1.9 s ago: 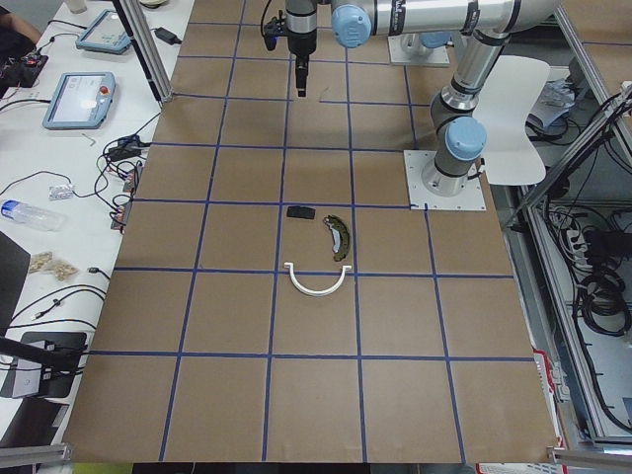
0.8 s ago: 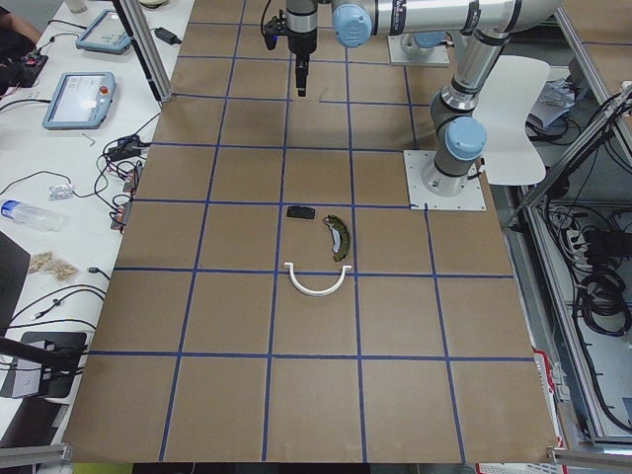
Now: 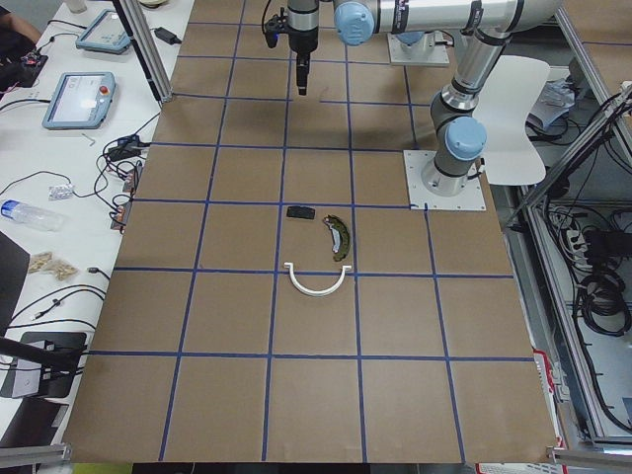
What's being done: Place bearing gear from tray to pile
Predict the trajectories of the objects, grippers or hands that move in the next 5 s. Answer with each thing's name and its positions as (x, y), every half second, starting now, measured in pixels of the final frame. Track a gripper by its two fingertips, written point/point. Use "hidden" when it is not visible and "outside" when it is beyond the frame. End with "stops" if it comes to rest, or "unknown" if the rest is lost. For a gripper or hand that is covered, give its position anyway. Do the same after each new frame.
robot's left gripper: (303, 97)/(305, 78) (304, 97)/(305, 78) (306, 102)/(307, 84) (306, 112)/(306, 93) (310, 114)/(310, 95) (315, 120)/(314, 101) (315, 117)/(313, 96) (315, 105)/(315, 85) (319, 94)/(322, 74) (319, 93)/(322, 72) (319, 100)/(320, 79)
robot's right gripper: outside outside outside outside outside outside outside (300, 37)/(300, 34) (310, 95)/(311, 92) (315, 110)/(316, 104) (300, 55)/(300, 41)

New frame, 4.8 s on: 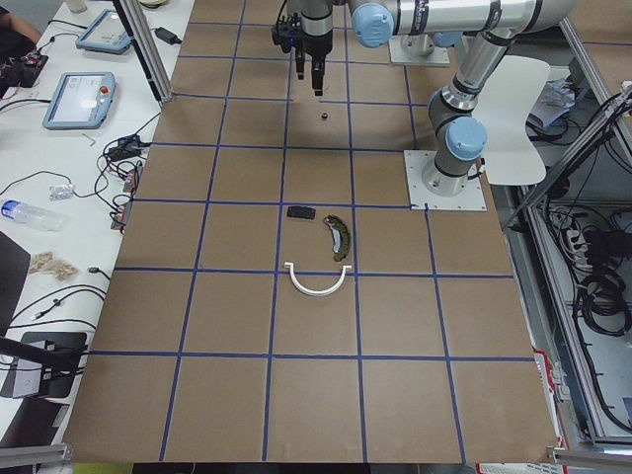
small black bearing gear: (324, 116) (324, 116) (324, 116) (324, 116) (324, 116) (324, 116) (324, 116) (315, 114) (307, 113) (300, 138) (294, 189)
robot's left gripper: (319, 96)/(321, 75) (312, 111)/(314, 90) (314, 112)/(316, 93) (313, 116)/(314, 99) (317, 122)/(317, 106) (320, 123)/(321, 109) (324, 123)/(325, 113) (324, 122)/(325, 117) (319, 118)/(319, 114) (293, 129)/(293, 124) (289, 193)/(290, 188)
robot's right gripper: (303, 88)/(305, 75) (303, 14)/(299, 2) outside outside outside outside outside outside outside outside outside

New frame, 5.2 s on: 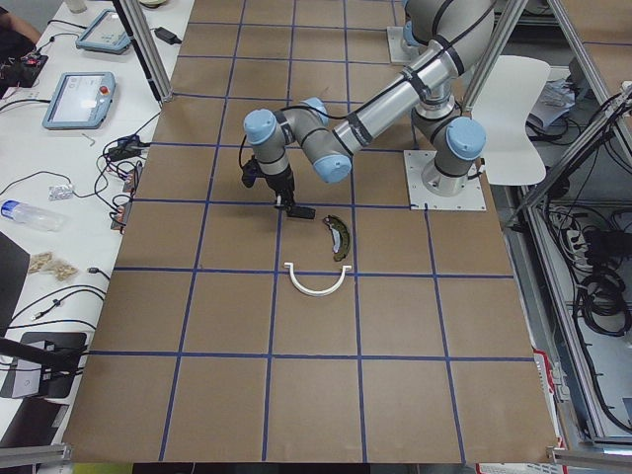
small black bearing gear: (292, 210) (296, 218) (300, 227) (304, 235) stops
robot's left gripper: (292, 213)/(293, 208) (298, 233)/(299, 228) (303, 238)/(305, 231) (295, 233)/(301, 213) (280, 197)/(285, 176) (281, 148)/(283, 129) (295, 120)/(296, 102) (305, 122)/(306, 106) (309, 127)/(310, 111) (313, 128)/(313, 116) (314, 129)/(315, 118)
robot's right gripper: outside (298, 60)/(298, 56) (316, 111)/(316, 106) (316, 119)/(316, 114) (295, 89)/(294, 75) (288, 19)/(287, 5) outside outside outside stops

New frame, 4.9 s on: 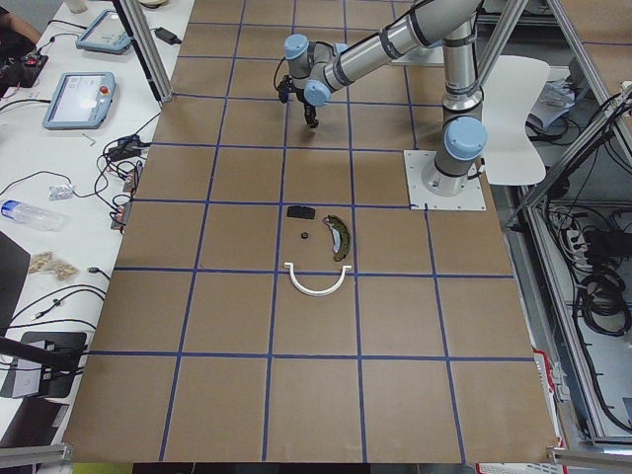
small black bearing gear: (315, 123) (313, 123) (311, 123) (297, 135) (286, 152) (293, 204) (299, 243) (301, 242) stops
robot's left gripper: (314, 129)/(315, 118) (315, 127)/(315, 122) (308, 124)/(308, 120) (287, 141)/(288, 137) (288, 209)/(289, 203) (296, 243)/(297, 236) (298, 245)/(299, 239) stops

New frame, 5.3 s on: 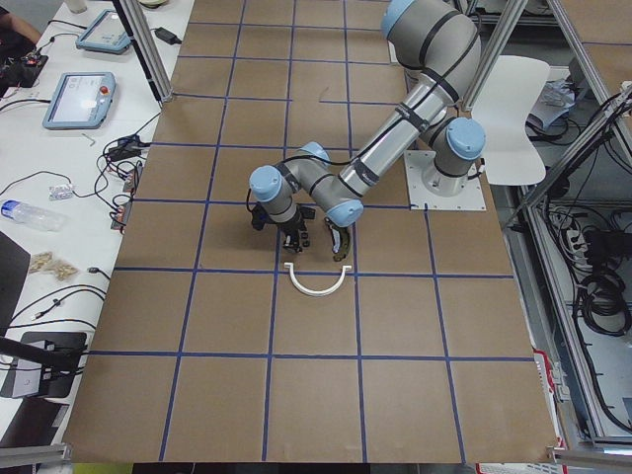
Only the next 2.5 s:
robot's left gripper: (300, 249)/(304, 231) (288, 235)/(292, 214) (265, 174)/(267, 152) (268, 117)/(271, 95) (286, 92)/(290, 71) (297, 90)/(300, 69)

